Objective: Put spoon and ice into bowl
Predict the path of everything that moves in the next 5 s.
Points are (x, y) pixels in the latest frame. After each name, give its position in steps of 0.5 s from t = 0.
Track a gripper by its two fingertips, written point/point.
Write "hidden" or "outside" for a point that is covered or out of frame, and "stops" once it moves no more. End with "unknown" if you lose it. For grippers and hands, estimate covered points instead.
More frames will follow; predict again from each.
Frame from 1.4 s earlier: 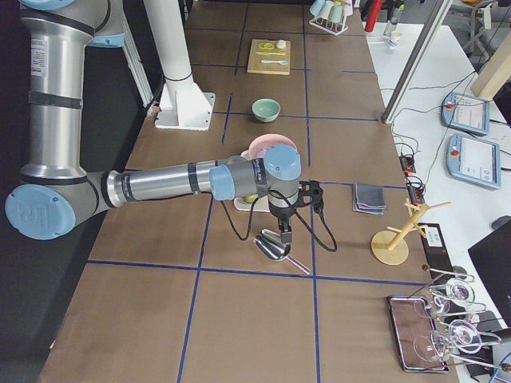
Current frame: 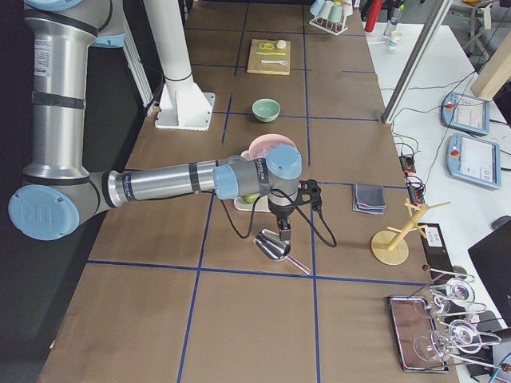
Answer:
robot's left gripper: outside (289, 0)/(286, 5) (288, 18)/(285, 24) (283, 39)/(281, 45) (278, 50)/(275, 58) (274, 54)/(271, 62) (273, 55)/(270, 63) (272, 59)/(270, 65) (272, 61)/(271, 65) (272, 62)/(272, 63) (279, 66)/(278, 67)

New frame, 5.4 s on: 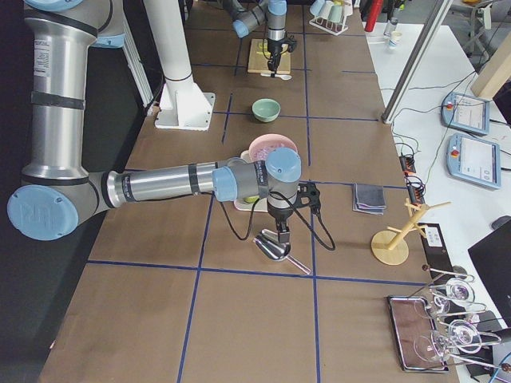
white spoon: (276, 76) (268, 90) (266, 100) (264, 104) (261, 106) (259, 108) (259, 108) (259, 108) (259, 108) hidden hidden
robot's left gripper: (275, 75)/(274, 76) (266, 92)/(265, 93) (264, 102)/(262, 104) (258, 104)/(256, 107) (265, 95)/(258, 103) (281, 76)/(275, 83) (289, 48)/(283, 56) (293, 14)/(290, 23) outside outside outside
robot's right gripper: (277, 214)/(281, 239) (276, 214)/(281, 240) (277, 216)/(281, 241) (277, 216)/(282, 241) (278, 215)/(282, 240) (278, 213)/(282, 238) (281, 209)/(286, 234) (287, 192)/(291, 215) (289, 171)/(292, 193) (289, 155)/(291, 175) (284, 136)/(288, 153)

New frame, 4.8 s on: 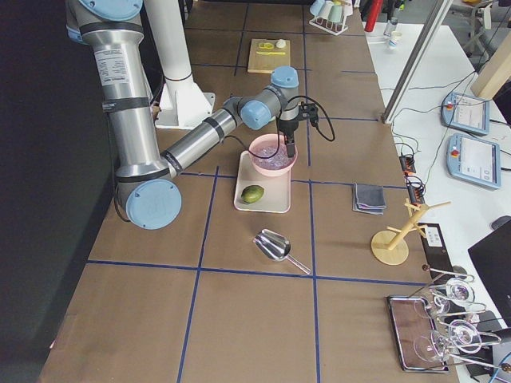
clear ice cube: (272, 160) (272, 160) (272, 160) (272, 160) (272, 160) (272, 160) (272, 160) (274, 153) (272, 135) (267, 112) (266, 111)
robot's right gripper: (288, 141)/(291, 159) (273, 132)/(279, 147) (267, 139)/(276, 151) (265, 147)/(274, 159) (267, 151)/(274, 160) (268, 153)/(274, 162) (269, 158)/(272, 162) (271, 151)/(273, 155) (272, 128)/(272, 132) (267, 109)/(266, 112) (265, 108)/(264, 111)

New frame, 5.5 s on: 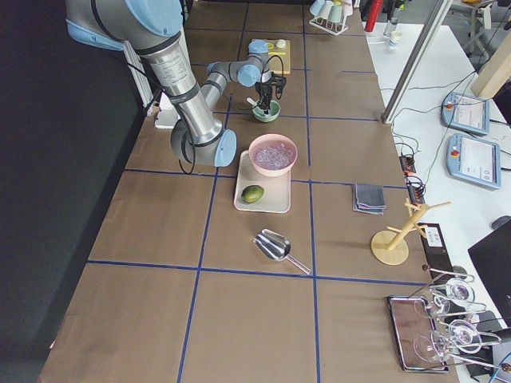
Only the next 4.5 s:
robot's right gripper: (267, 111)/(266, 113) (268, 110)/(266, 117) (274, 96)/(269, 108) (286, 98)/(285, 111) (297, 135)/(302, 150) (281, 184)/(290, 204) (254, 223)/(257, 250) (252, 227)/(255, 254) stops

